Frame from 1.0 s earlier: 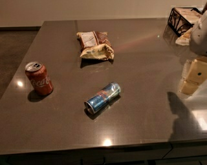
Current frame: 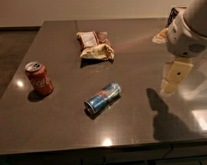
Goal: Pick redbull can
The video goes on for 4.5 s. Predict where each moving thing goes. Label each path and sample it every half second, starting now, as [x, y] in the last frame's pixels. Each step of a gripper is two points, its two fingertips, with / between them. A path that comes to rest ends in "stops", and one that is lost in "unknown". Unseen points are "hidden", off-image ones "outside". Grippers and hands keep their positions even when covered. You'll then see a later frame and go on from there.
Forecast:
blue and silver Red Bull can: [103, 98] [103, 98] [103, 98] [103, 98] [103, 98] [103, 98] [103, 98] [104, 92] [105, 86] [108, 78]
robot gripper: [165, 95]/[154, 41] [148, 94]/[129, 44] [131, 98]/[107, 53] [126, 106]/[97, 64] [121, 113]/[88, 76] [118, 115]/[87, 84] [109, 111]/[93, 93] [109, 103]/[96, 87] [108, 96]/[98, 82] [110, 88]/[100, 73]

